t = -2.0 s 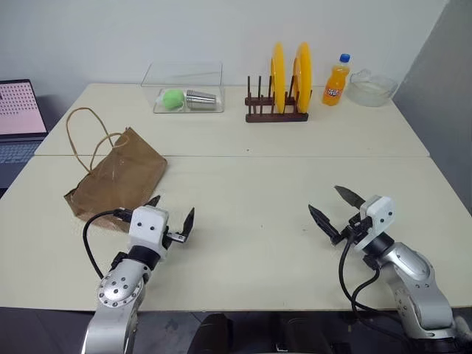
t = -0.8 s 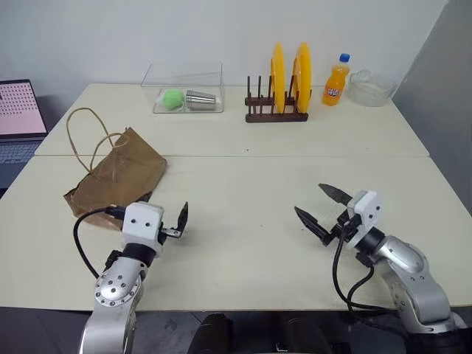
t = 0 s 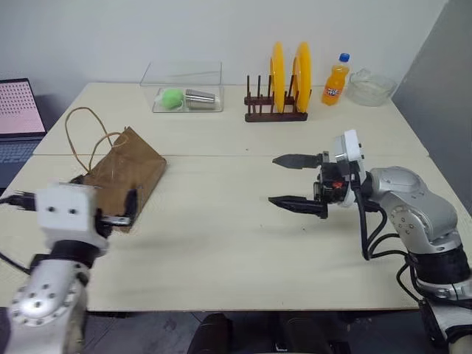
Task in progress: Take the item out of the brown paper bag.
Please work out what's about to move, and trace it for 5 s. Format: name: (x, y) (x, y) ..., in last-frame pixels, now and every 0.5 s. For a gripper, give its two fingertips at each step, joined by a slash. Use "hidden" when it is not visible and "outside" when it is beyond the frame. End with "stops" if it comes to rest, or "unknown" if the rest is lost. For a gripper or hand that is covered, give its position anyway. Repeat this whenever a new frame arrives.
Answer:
brown paper bag: (118, 178) (118, 178) (118, 178) (120, 175) (144, 162) (181, 145) (230, 155) (269, 164) stops
left gripper: (83, 176)/(134, 189) (59, 173)/(101, 184) (77, 167)/(113, 178) (96, 167)/(104, 171) (123, 154)/(126, 156) (161, 133)/(163, 136) (215, 138)/(217, 141) (260, 145)/(262, 148) (260, 138)/(263, 157) (223, 110)/(226, 129) (196, 175)/(197, 181)
right gripper: (268, 199)/(272, 161) (255, 205)/(254, 160) (255, 213)/(252, 167) (256, 215)/(253, 169) (261, 215)/(261, 170) (270, 216)/(273, 173) (284, 220)/(297, 184) (296, 223)/(321, 196) (294, 223)/(320, 197) (287, 220)/(312, 190) (315, 150)/(320, 143)

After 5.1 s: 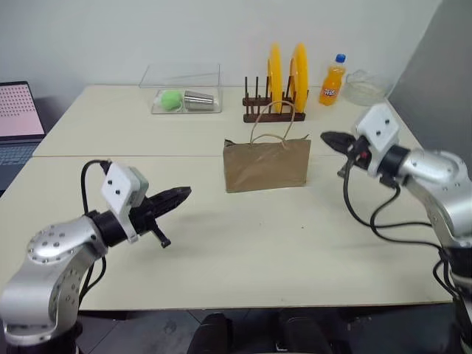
brown paper bag: (269, 164) (265, 165) (265, 169) (272, 189) (277, 206) stops
left gripper: (190, 188)/(191, 191) (204, 218)/(205, 221) (204, 204)/(206, 206) (207, 201)/(208, 204) (212, 197)/(212, 200) (244, 220)/(237, 233) (277, 243)/(262, 266) (286, 251)/(270, 271) (294, 247)/(278, 266) (295, 247)/(280, 267) (296, 248)/(283, 264)
right gripper: (321, 136)/(322, 133) (294, 127)/(296, 124) (289, 148)/(291, 145) (290, 161)/(291, 158) (294, 173)/(294, 170) (303, 223)/(307, 212) (313, 274)/(319, 254) (315, 277)/(321, 259) (317, 280)/(323, 261) (319, 287)/(325, 268) (321, 290)/(326, 271)

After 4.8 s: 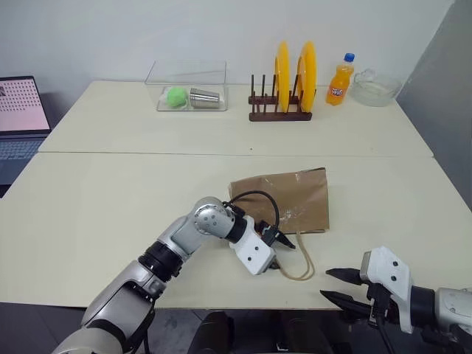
brown paper bag: (277, 206) (277, 206) (280, 196) (280, 194) (280, 192) (280, 189) (278, 188) (280, 183) (280, 185) (280, 187) (280, 189)
left gripper: (296, 248)/(280, 268) (296, 247)/(286, 260) (302, 231)/(298, 237) (303, 226)/(301, 229) (298, 220)/(297, 223) (291, 186)/(290, 190) (290, 157)/(290, 160) (286, 122)/(286, 125) (287, 121)/(287, 125) (290, 126)/(290, 130) (291, 126)/(291, 130)
right gripper: (320, 291)/(325, 272) (322, 288)/(327, 270) (313, 285)/(318, 265) (295, 275)/(297, 256) (288, 265)/(289, 258) (285, 263)/(285, 260) (280, 263)/(281, 260) (276, 266)/(277, 263) (281, 268)/(284, 248) (278, 217)/(281, 198) (273, 206)/(275, 188)

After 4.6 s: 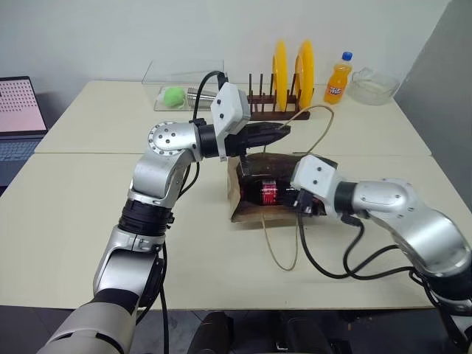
brown paper bag: (280, 187) (280, 190) (280, 192) (280, 187) (277, 180) (275, 176) (274, 175) (272, 174) (271, 174) (271, 170) (268, 162)
cola bottle with red cap: (273, 192) (273, 195) (274, 199) (274, 192) (276, 187) (319, 124) (335, 147) (352, 170) (361, 178) (363, 167) (361, 165)
left gripper: (291, 127)/(291, 131) (291, 126)/(291, 130) (291, 126)/(291, 129) (289, 128)/(289, 131) (281, 130)/(281, 133) (278, 134)/(278, 138) (277, 135)/(277, 138) (276, 135)/(276, 139) (275, 135)/(275, 139) (268, 128)/(270, 139) (238, 80)/(251, 115)
right gripper: (277, 204)/(280, 187) (272, 207)/(274, 188) (267, 210)/(268, 189) (266, 204)/(268, 183) (274, 204)/(275, 173) (319, 153)/(330, 110) (334, 169)/(345, 135) (349, 185)/(360, 161) (361, 191)/(372, 164) (326, 190)/(341, 150) (316, 194)/(344, 157)

